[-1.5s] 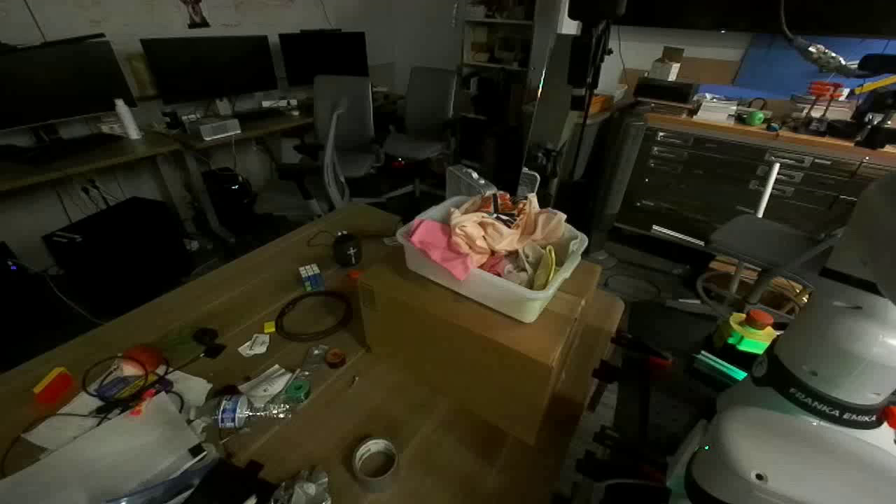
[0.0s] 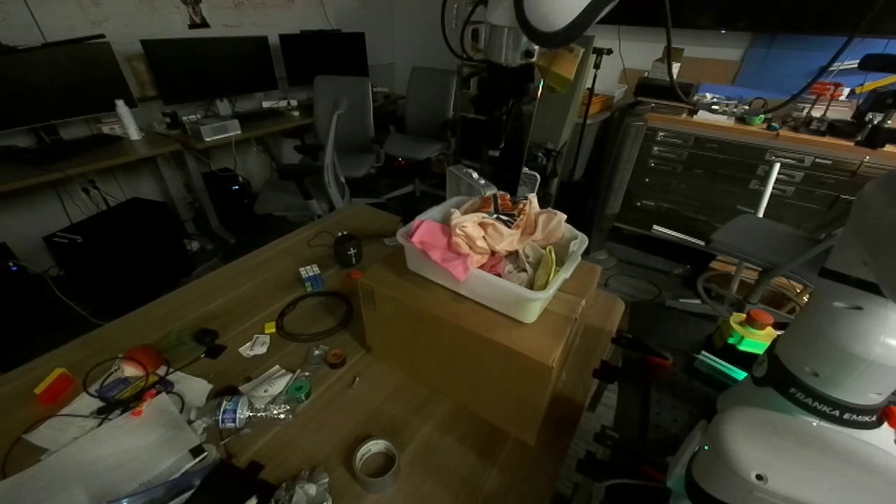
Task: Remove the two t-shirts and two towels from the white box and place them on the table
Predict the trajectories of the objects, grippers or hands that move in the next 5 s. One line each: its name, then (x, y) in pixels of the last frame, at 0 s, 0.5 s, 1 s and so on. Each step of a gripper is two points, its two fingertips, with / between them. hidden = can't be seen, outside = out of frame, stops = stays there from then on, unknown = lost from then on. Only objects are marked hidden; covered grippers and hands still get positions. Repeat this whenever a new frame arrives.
peach printed t-shirt: (505, 230) (505, 230) (505, 230) (506, 230) (508, 231) (508, 232) (507, 231) (496, 210) (474, 145) (456, 102) (443, 100)
pink t-shirt: (452, 249) (452, 249) (452, 249) (452, 249) (452, 249) (452, 249) (452, 249) (454, 242) (455, 210) (444, 179) (441, 200)
gripper: (506, 140)/(495, 162) (495, 181)/(485, 203) (490, 215)/(480, 235) (496, 236)/(485, 252) (500, 249)/(488, 262) (496, 254)/(487, 263) (493, 253)/(491, 254) (486, 205)/(484, 206) (474, 112)/(471, 113) (463, 27)/(459, 27) (447, 40)/(444, 41)

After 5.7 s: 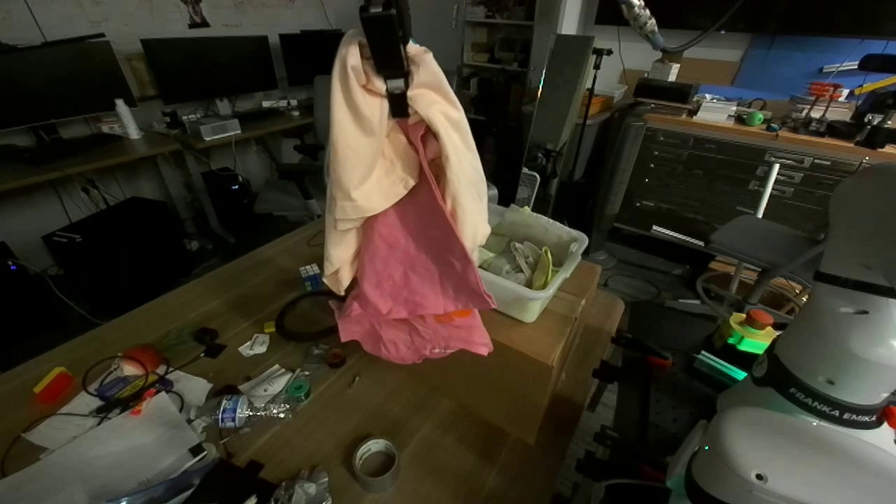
peach printed t-shirt: (405, 158) (406, 255) (407, 352) (407, 442) stops
pink t-shirt: (414, 256) (408, 335) (402, 415) (396, 489) stops
gripper: (404, 111)/(403, 113) (385, 119)/(384, 126) (398, 105)/(402, 139) (468, 115)/(463, 145) (514, 154)/(504, 174) (503, 204)/(491, 221) (502, 234)/(486, 251) (508, 237)/(491, 254) (519, 251)/(502, 269) (531, 264)/(513, 282) (533, 270)/(519, 287)

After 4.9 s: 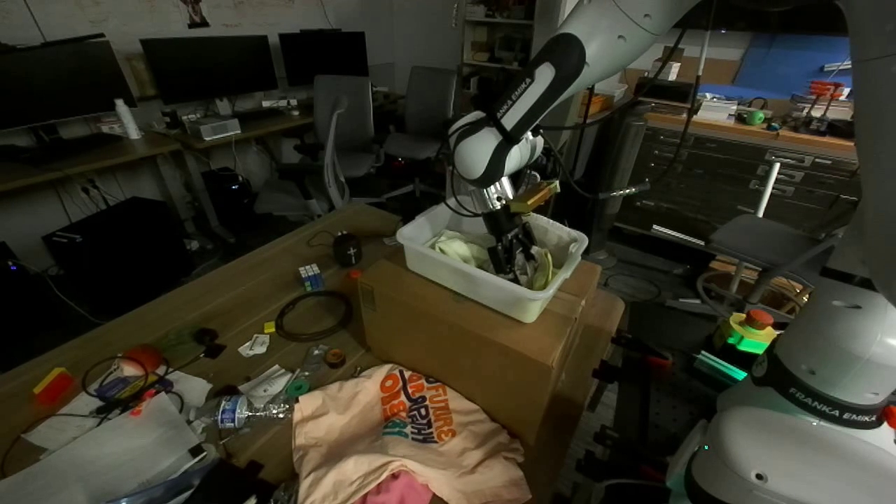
grey-white towel: (515, 266) (516, 267) (511, 253) (487, 198) (467, 130) (441, 72) (394, 57) (351, 148) (384, 412) stops
yellow towel: (539, 269) (539, 270) (532, 267) (497, 229) (463, 160) (423, 99) (379, 92) (364, 201) (405, 430) stops
pale green towel: (466, 251) (466, 250) (463, 247) (456, 241) (450, 229) (450, 235) (449, 244) stops
gripper: (533, 269)/(518, 286) (531, 278)/(524, 285) (516, 261)/(513, 264) (492, 182)/(488, 184) (477, 104)/(471, 105) (448, 23)/(441, 22) outside (355, 61)/(343, 66) (381, 56)/(348, 83) (445, 70)/(414, 96) (477, 114)/(459, 138)

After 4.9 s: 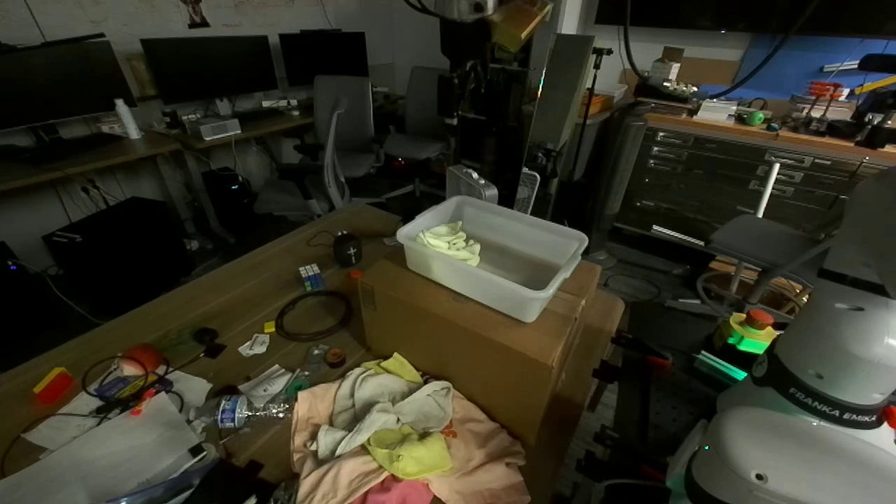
gripper: (476, 109)/(456, 133) (482, 151)/(469, 171) (482, 182)/(469, 199) (463, 193)/(458, 211) (456, 207)/(458, 225) (457, 223)/(463, 241) (454, 230)/(463, 248) (450, 235)/(460, 254) (452, 239)/(462, 256) (456, 245)/(459, 250) (456, 234)/(457, 234)

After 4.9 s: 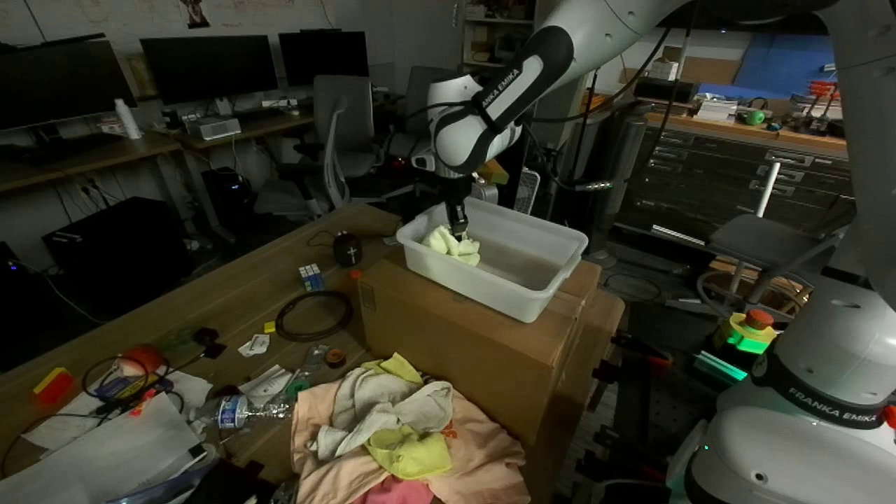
pale green towel: (451, 245) (452, 228) (441, 187) (436, 137) (418, 117) (403, 134) (388, 182) (378, 235) (402, 360) (397, 397) (393, 430)
gripper: (457, 240)/(457, 241) (451, 198)/(451, 199) (446, 124)/(445, 124) (448, 48)/(447, 49) (439, 9)/(437, 10) (416, 15)/(414, 16) (393, 55)/(392, 56) (383, 84)/(382, 84) (396, 89)/(391, 91) (431, 75)/(423, 87) (496, 88)/(488, 106)

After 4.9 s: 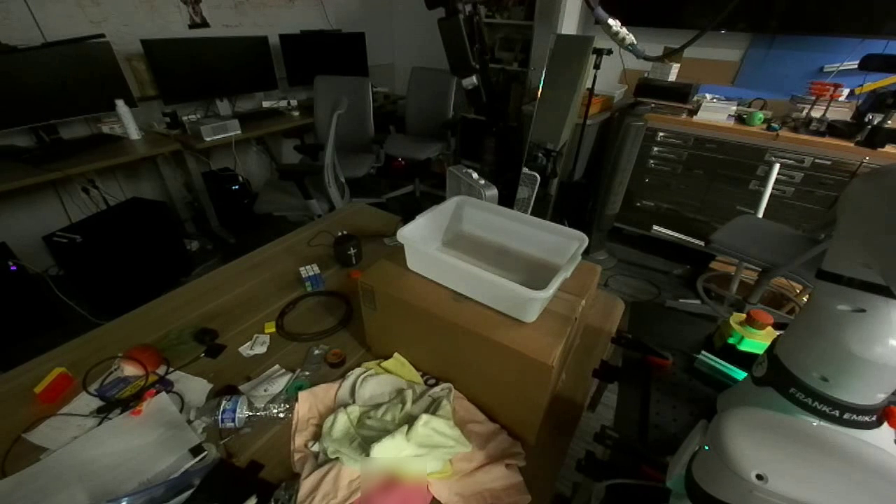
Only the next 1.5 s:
gripper: (488, 85)/(479, 103) (544, 97)/(535, 113) (538, 101)/(521, 117) (542, 102)/(520, 116)

